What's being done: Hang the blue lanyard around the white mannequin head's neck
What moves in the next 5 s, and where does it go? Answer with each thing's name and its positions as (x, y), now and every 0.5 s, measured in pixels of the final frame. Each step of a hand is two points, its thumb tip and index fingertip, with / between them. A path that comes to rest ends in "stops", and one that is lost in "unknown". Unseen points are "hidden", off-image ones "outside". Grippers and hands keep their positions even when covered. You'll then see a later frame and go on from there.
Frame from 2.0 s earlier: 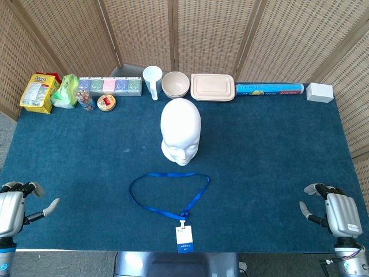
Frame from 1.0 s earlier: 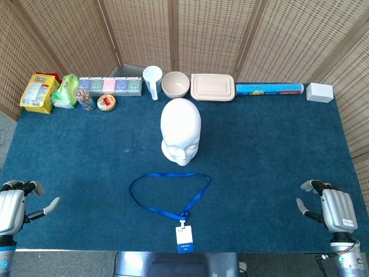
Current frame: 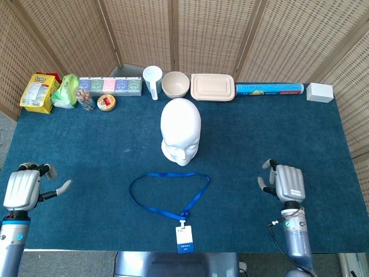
left robot hand: (71, 181)/(55, 177) (78, 176)/(62, 170) (84, 175)/(68, 170) (84, 176)/(69, 170) (83, 176)/(68, 170) (81, 176)/(66, 171) (81, 176)/(66, 171) (81, 176)/(66, 171) (81, 176)/(65, 171) (81, 175)/(66, 170) (92, 173)/(77, 168)
right robot hand: (259, 177)/(263, 167) (232, 182)/(236, 171) (212, 188)/(216, 176) (206, 185)/(209, 174) (201, 183)/(205, 172) (201, 182)/(205, 172) (202, 179)/(206, 173) (205, 177)/(208, 174) (205, 176)/(208, 174) stops

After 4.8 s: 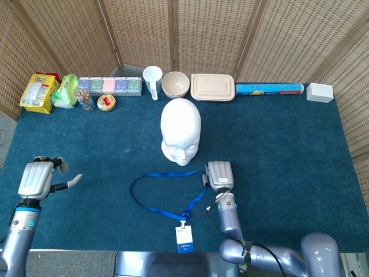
left robot hand: (82, 174)/(66, 170) (108, 171)/(93, 165) (130, 171)/(117, 165) (139, 178)/(131, 173) (140, 181)/(135, 176) (141, 180)/(136, 175) (141, 179)/(136, 175) (141, 179)/(136, 177) (140, 177)/(135, 176) (138, 174)/(134, 173) (137, 169)/(133, 169)

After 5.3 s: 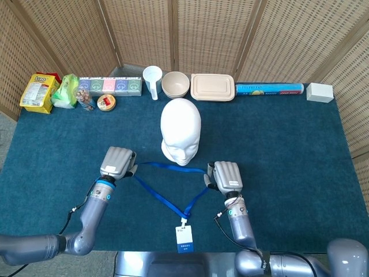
blue lanyard with badge: (175, 202) (177, 187) (179, 162) (175, 145) (173, 145) (170, 132) (174, 128) (177, 127) (179, 126) (182, 130) (189, 140)
left robot hand: (137, 166)/(132, 165) (138, 157)/(133, 157) (135, 141)/(128, 142) (134, 126)/(127, 127) (129, 116)/(121, 118) (126, 105)/(119, 107) (128, 97)/(122, 101) (138, 95)/(131, 98) (147, 94)/(141, 98) (154, 99)/(149, 102) (159, 108)/(154, 99)
right robot hand: (205, 175)/(209, 175) (211, 165)/(215, 166) (221, 152)/(225, 152) (213, 139)/(217, 140) (208, 131)/(213, 132) (206, 121)/(210, 122) (212, 114)/(216, 116) (211, 108)/(215, 110) (209, 104)/(213, 105) (209, 104)/(214, 105) (208, 108)/(212, 102)

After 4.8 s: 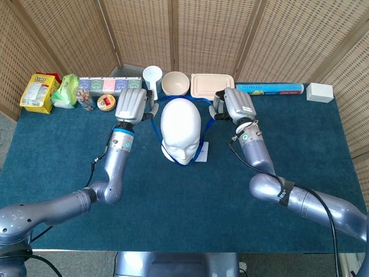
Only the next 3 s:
blue lanyard with badge: (184, 134) (194, 146) (198, 148) stops
left robot hand: (157, 104)/(152, 106) (160, 113)/(155, 91) (151, 113)/(142, 90) (120, 125)/(104, 103) (78, 154)/(70, 132) (50, 186)/(41, 167) (44, 208)/(35, 190)
right robot hand: (210, 106)/(215, 108) (206, 109)/(208, 96) (208, 106)/(211, 93) (234, 109)/(237, 98) (267, 141)/(270, 131) (293, 172)/(297, 163) (308, 190)/(316, 181)

